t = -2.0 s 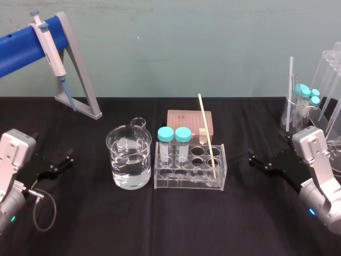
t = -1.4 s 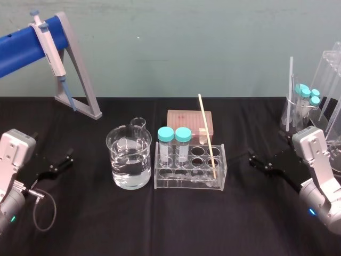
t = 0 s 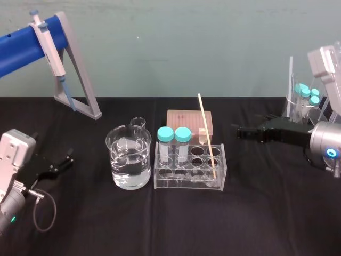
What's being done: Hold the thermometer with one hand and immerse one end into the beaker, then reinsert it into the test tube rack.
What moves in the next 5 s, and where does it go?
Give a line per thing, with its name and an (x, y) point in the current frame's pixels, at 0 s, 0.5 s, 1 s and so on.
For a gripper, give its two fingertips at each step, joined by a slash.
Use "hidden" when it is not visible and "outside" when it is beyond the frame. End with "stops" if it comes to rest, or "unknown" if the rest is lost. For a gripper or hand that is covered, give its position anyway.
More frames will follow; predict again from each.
thin wooden stick (thermometer): (207, 136) (207, 136) (207, 136) (207, 136) (207, 136) (207, 136) (208, 136) (209, 135) (210, 127) (209, 106) (188, 80)
robot's right gripper: (230, 126)/(252, 118) (221, 122)/(241, 115) (203, 121)/(224, 115) (195, 121)/(217, 115) (189, 120)/(212, 113) (192, 118)/(211, 113) (192, 117)/(200, 115) (197, 116)/(199, 115) (199, 109)/(201, 108) (197, 90)/(199, 89) (179, 54)/(181, 52)

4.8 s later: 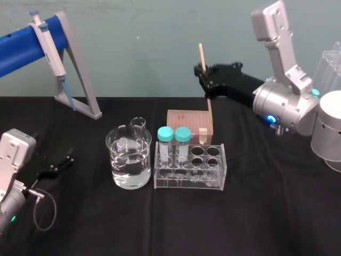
thin wooden stick (thermometer): (207, 87) (160, 69) (147, 88) (133, 108) (127, 119) (127, 124) (127, 130) stops
robot's right gripper: (194, 68)/(196, 67) (147, 47)/(149, 46) (123, 67)/(124, 66) (115, 89)/(117, 88) (114, 106)/(115, 104) (114, 110)/(115, 109) stops

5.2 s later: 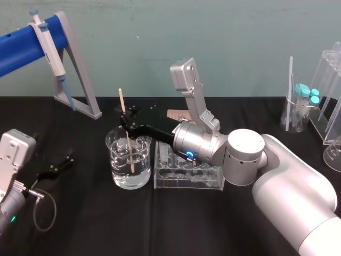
thin wooden stick (thermometer): (127, 131) (127, 131) (127, 131) (127, 131) (127, 131) (127, 131) (129, 113) (132, 85) (159, 56) (215, 55) (225, 92)
robot's right gripper: (114, 110)/(116, 108) (114, 110)/(116, 108) (114, 110)/(116, 108) (114, 110)/(116, 108) (114, 110)/(116, 108) (114, 110)/(116, 108) (114, 110)/(116, 108) (118, 70)/(119, 69) (148, 26)/(150, 24) (214, 33)/(216, 32) (216, 73)/(218, 72)

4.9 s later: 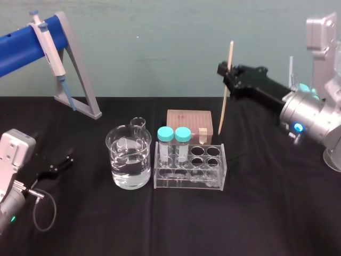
thin wooden stick (thermometer): (226, 87) (221, 105) (216, 108) (214, 117) (213, 126) (214, 131) (212, 134) (208, 135) (206, 137) (210, 132) (222, 132)
robot's right gripper: (218, 67)/(220, 66) (213, 85)/(215, 84) (206, 89)/(208, 88) (205, 98)/(206, 97) (203, 108)/(204, 107) (204, 113)/(206, 112) (203, 115)/(206, 114) (198, 116)/(210, 109) (196, 118)/(218, 106) (207, 113)/(229, 102) (216, 108)/(238, 97)

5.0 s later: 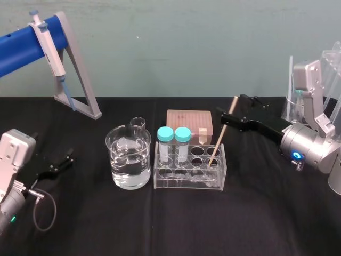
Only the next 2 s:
thin wooden stick (thermometer): (222, 132) (227, 139) (229, 142) stops
robot's right gripper: (216, 108)/(238, 97) (216, 82)/(241, 70) (267, 62)/(301, 54) (269, 106)/(300, 102) (248, 137)/(276, 133)

